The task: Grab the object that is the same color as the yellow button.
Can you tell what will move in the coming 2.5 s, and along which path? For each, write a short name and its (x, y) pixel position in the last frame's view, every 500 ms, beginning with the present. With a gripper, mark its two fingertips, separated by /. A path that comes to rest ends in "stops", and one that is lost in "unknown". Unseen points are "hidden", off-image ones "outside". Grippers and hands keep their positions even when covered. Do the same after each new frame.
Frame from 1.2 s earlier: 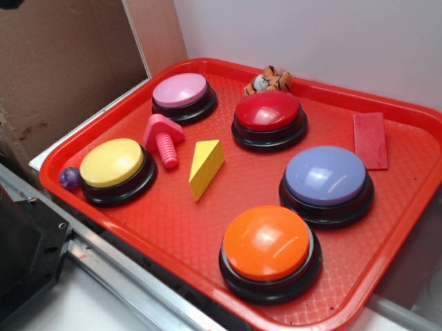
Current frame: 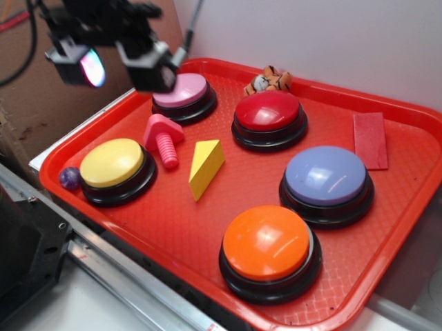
yellow triangular block: (205, 166) (205, 166) (205, 166) (205, 166) (205, 159) (185, 116)
robot's right gripper: (104, 90)/(160, 94) (170, 154)/(228, 155) (189, 167)/(245, 166) (195, 176)/(248, 175) (207, 173)/(237, 175) (190, 119)/(220, 126)

